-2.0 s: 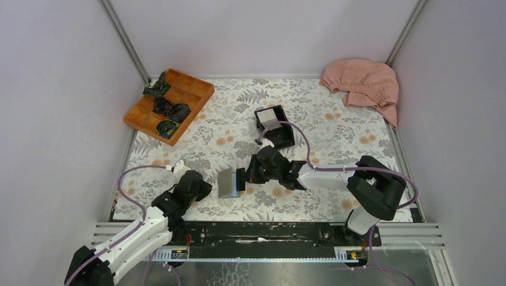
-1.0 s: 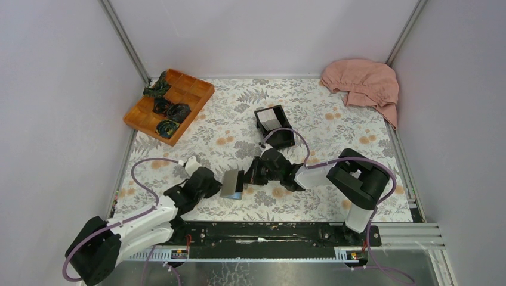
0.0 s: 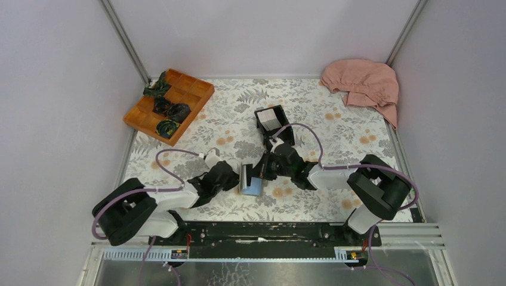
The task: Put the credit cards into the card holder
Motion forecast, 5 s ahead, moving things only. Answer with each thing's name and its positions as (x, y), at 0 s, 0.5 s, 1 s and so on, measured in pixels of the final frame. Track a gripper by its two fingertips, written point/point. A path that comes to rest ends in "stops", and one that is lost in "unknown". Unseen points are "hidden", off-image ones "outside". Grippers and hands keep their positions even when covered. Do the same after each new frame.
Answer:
black credit card: (249, 175) (255, 171) (260, 168) (259, 165) (256, 163) (252, 164) (248, 167) (244, 171) hidden hidden hidden
grey and blue card holder: (251, 181) (259, 177) (267, 174) (268, 171) (268, 170) (263, 171) (257, 173) (251, 174) stops
robot's left gripper: (241, 177)/(241, 177) (256, 166)/(256, 166) (259, 165)/(259, 165) (259, 165)/(259, 165) (259, 166)/(259, 166) (256, 169)/(256, 169) (249, 173)/(250, 173) (233, 181)/(234, 180) (246, 181)/(247, 180) (250, 185)/(251, 184) (253, 187)/(254, 186)
robot's right gripper: (249, 173)/(249, 173) (258, 171)/(258, 171) (261, 168)/(261, 168) (260, 161)/(260, 161) (256, 163)/(256, 163) (251, 164)/(251, 164) (247, 168)/(247, 168) (245, 170)/(245, 170) stops

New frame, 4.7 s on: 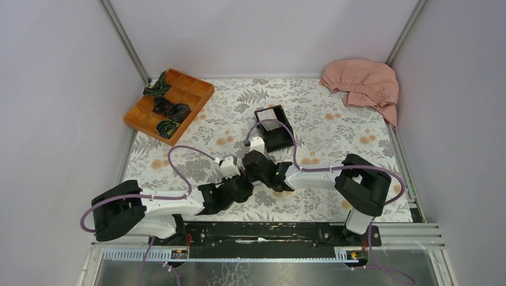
black credit card: hidden hidden hidden hidden hidden hidden (242, 172) (245, 171) (248, 172) (250, 175) (252, 178)
robot's left gripper: (252, 186)/(253, 185) (253, 187)/(254, 187) (254, 190)/(255, 189) (270, 193)/(270, 193) (270, 183)/(270, 183) (260, 189)/(260, 189) (248, 187)/(248, 187) (238, 188)/(238, 188) stops

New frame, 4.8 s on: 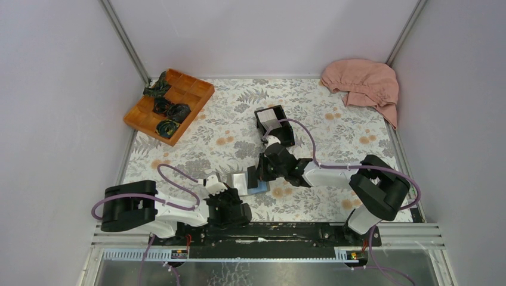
robot's left gripper: (236, 189)/(236, 189) (236, 189)/(236, 189) (235, 189)/(235, 189) (235, 189)/(235, 189) (233, 190)/(236, 188) (236, 187)/(242, 185) (236, 183)/(242, 181) (242, 179)/(247, 177) stops

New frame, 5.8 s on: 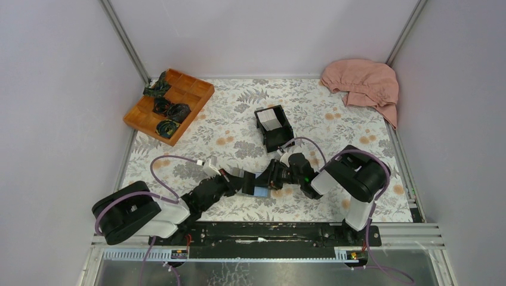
robot's right gripper: (253, 182)/(255, 183) (257, 180)/(261, 182) (259, 179)/(263, 180) (260, 179)/(263, 180) (260, 179)/(263, 180) (260, 179)/(263, 180) (260, 178)/(264, 179) (261, 177)/(264, 178) (265, 175)/(269, 176) stops

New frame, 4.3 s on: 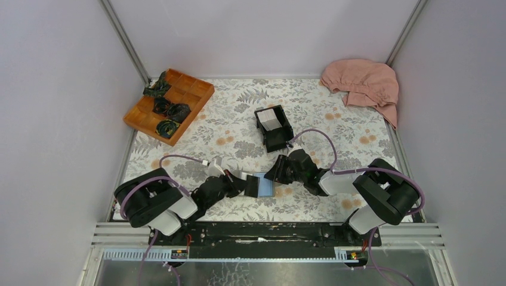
black credit card: (251, 186) (252, 185) (254, 184) (256, 184) (260, 186) stops
robot's left gripper: (249, 181)/(249, 181) (249, 180)/(249, 180) (249, 179)/(249, 179) (253, 179)/(253, 179) (258, 181)/(258, 181) (255, 185)/(260, 182) (252, 189)/(256, 187) (248, 189)/(248, 189) (253, 189)/(253, 189) (258, 193)/(258, 193) (258, 194)/(258, 194)

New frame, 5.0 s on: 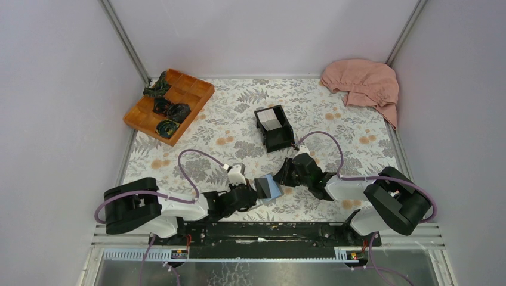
black credit card: (263, 188) (264, 188) (266, 187) (267, 187) (268, 186) (265, 183) (258, 174) (252, 167) stops
grey and blue card holder: (264, 189) (265, 189) (265, 190) (266, 190) (267, 188) (265, 184) (258, 175) (252, 168) stops
robot's left gripper: (258, 194)/(258, 194) (254, 196)/(254, 196) (259, 197)/(259, 197) (261, 197)/(261, 197) (261, 195)/(261, 195) (256, 188)/(256, 188) (248, 175)/(248, 175) (239, 166)/(239, 166) (239, 160)/(240, 159) (237, 165)/(237, 165) (237, 171)/(237, 171)
robot's right gripper: (274, 178)/(277, 178) (274, 178)/(276, 178) (274, 178)/(276, 178) (273, 178)/(276, 178) (273, 178)/(276, 178) (270, 174)/(273, 175) (264, 167)/(267, 167) (257, 160)/(260, 161) (263, 166)/(268, 166) (263, 162)/(268, 161) (261, 134)/(270, 132)

